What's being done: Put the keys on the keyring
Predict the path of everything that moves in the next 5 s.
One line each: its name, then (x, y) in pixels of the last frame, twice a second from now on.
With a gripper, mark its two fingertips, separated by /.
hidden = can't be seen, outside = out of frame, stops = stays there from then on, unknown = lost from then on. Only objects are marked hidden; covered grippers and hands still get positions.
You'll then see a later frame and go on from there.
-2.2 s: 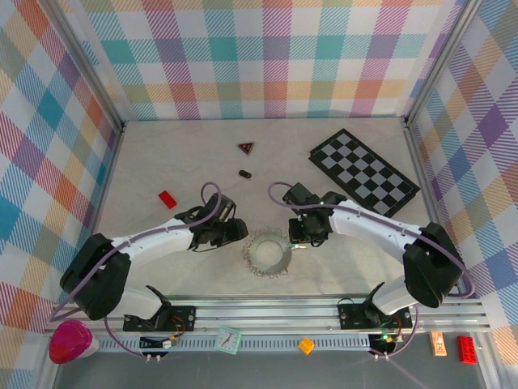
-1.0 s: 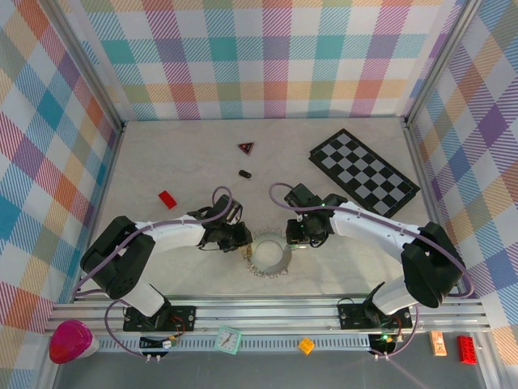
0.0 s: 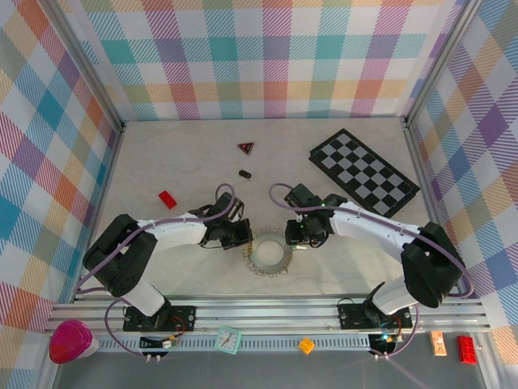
metal disc with keyrings: (268, 252) (267, 243) (258, 223) (248, 231) (241, 227) (243, 224) (246, 220) (239, 229) (238, 228) (248, 226) (254, 225)
key with green tag: (298, 247) (293, 242) (270, 237) (255, 254) (236, 245) hidden hidden hidden (255, 256) hidden hidden
robot's left gripper: (250, 239)/(250, 239) (252, 225)/(252, 225) (252, 213)/(252, 213) (245, 216)/(245, 216) (238, 212)/(238, 212) (239, 210)/(239, 210) (242, 212)/(242, 212) (243, 212)/(243, 212) (245, 212)/(245, 212) (248, 213)/(248, 213) (250, 214)/(250, 214)
robot's right gripper: (291, 240)/(301, 240) (296, 231)/(306, 231) (291, 208)/(300, 204) (273, 224)/(277, 215) (248, 247)/(249, 238) (240, 236)/(242, 231) (238, 231)/(242, 222) (242, 229)/(246, 220) (237, 242)/(239, 231) (251, 234)/(253, 229) (252, 221)/(253, 219)

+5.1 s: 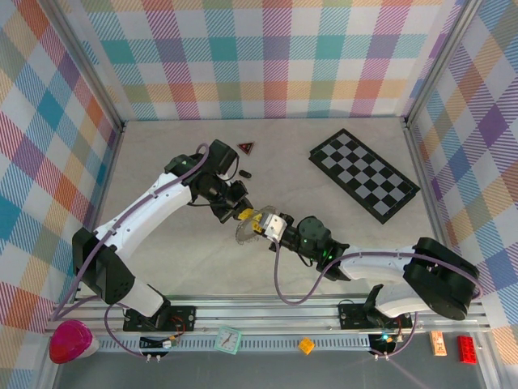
metal disc with keyrings: (255, 224) (252, 229) (257, 233) (262, 237) (263, 241) (263, 242) (265, 243) (268, 243) (270, 237) (272, 239) (271, 243)
robot's left gripper: (250, 214)/(250, 214) (250, 216)/(250, 216) (241, 217)/(252, 207) (226, 196)/(238, 202) (254, 217)/(256, 226) (258, 223)/(260, 232) (261, 231)/(261, 231) (263, 232)/(263, 232) stops
robot's right gripper: (253, 220)/(254, 218) (252, 219)/(254, 213) (253, 218)/(253, 218) (263, 225)/(263, 225) (266, 230)/(266, 230) (266, 232)/(266, 232) (265, 233)/(265, 233) (272, 232)/(275, 224) (272, 230)/(273, 224) (270, 235)/(271, 229) (269, 233)/(269, 233)

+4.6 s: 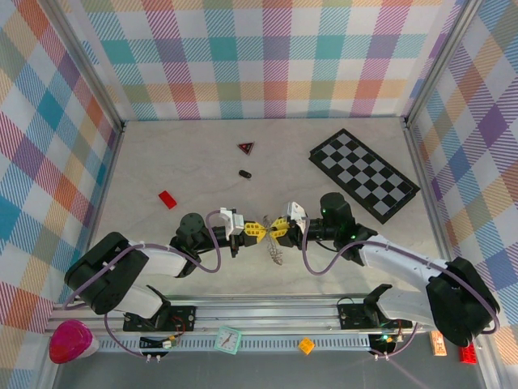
metal disc with keyrings: (272, 240) (270, 244) (266, 243) (266, 243) (267, 244) (268, 245) (268, 246) (265, 248) (262, 250) stops
key with green tag: (274, 232) (272, 231) (270, 230) (270, 232) (270, 232) (270, 231) (270, 230) (267, 233) (264, 236) (263, 238) hidden
robot's right gripper: (270, 235)/(270, 230) (269, 233)/(269, 233) (268, 234)/(268, 234) (268, 238)/(269, 234) (274, 238)/(276, 230) (269, 236)/(270, 230) (269, 235)/(269, 235) (267, 236)/(267, 236) (265, 239)/(265, 239) (265, 240)/(265, 240) (272, 242)/(276, 231)

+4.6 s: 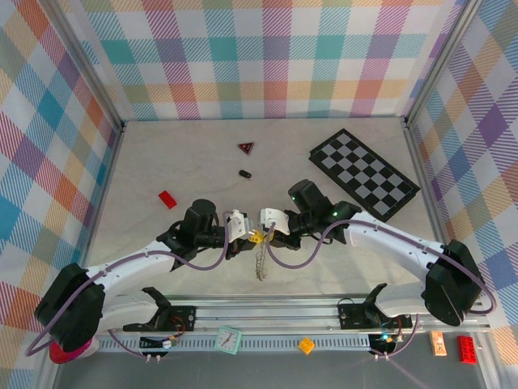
robot's right gripper: (265, 241)/(265, 238) (273, 243)/(276, 234) (267, 244)/(270, 242) (264, 241)/(266, 240) (264, 240)/(265, 240) (270, 249)/(270, 249) (271, 265)/(271, 255) (280, 245)/(283, 237) (271, 247)/(272, 239) (269, 243)/(269, 242) (268, 242)/(268, 242)

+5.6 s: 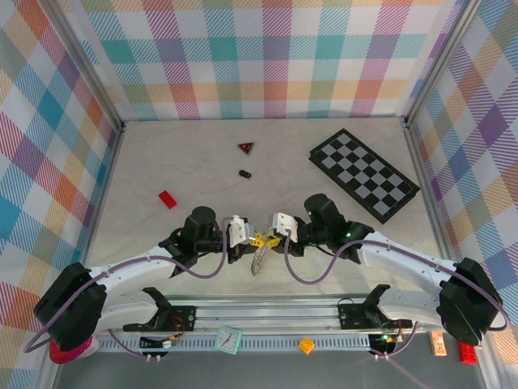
metal disc with keyrings: (262, 251) (264, 246) (247, 241) (230, 236) (218, 232) (223, 232) (229, 232) (236, 232) (241, 232) stops
key with black tag: (245, 174) (245, 174) hidden hidden hidden hidden hidden (288, 229) (302, 243) stops
robot's left gripper: (265, 242)/(265, 242) (261, 235)/(261, 235) (251, 232)/(251, 232) (218, 217)/(218, 217) (209, 216)/(209, 216) (211, 218)/(211, 218) (214, 218)/(214, 218) (228, 218)/(228, 218) (236, 216)/(236, 216) (239, 218)/(239, 218) (241, 220)/(241, 220)
robot's right gripper: (267, 244)/(268, 238) (285, 224)/(293, 215) (282, 209)/(291, 204) (252, 190)/(263, 186) (236, 180)/(247, 174) (237, 174)/(246, 168) (245, 186)/(250, 183) (278, 223)/(283, 220) (288, 235)/(300, 229) (293, 239)/(303, 236) (296, 242)/(303, 239)

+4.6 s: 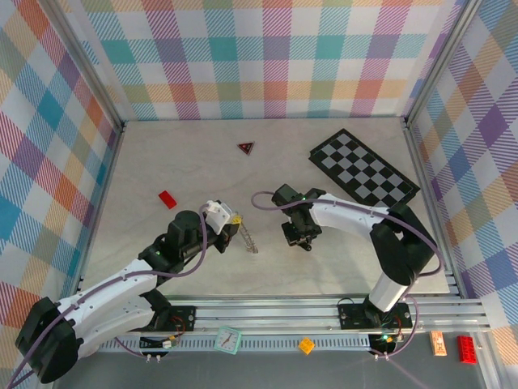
metal disc with keyrings: (245, 233) (245, 233) (246, 235) (247, 235) (247, 235) (248, 236) (250, 240) (254, 244) stops
key with black tag: (304, 245) (305, 245) (305, 245) (305, 245) (304, 244) (294, 240) (277, 235) (270, 234) (267, 231) (264, 227) (263, 226)
robot's left gripper: (239, 219)/(239, 219) (241, 220)/(241, 220) (241, 221)/(241, 221) (241, 221)/(241, 221) (241, 221)/(241, 221) (242, 222)/(242, 222) (247, 225)/(247, 225) (254, 229)/(254, 229) stops
robot's right gripper: (294, 240)/(303, 237) (297, 242)/(303, 239) (297, 240)/(301, 238) (297, 240)/(301, 238) (299, 239)/(299, 239) (293, 231)/(293, 231) (276, 230)/(276, 230) (267, 236)/(267, 236) (264, 234)/(264, 234) (262, 231)/(262, 231) (262, 229)/(262, 228)

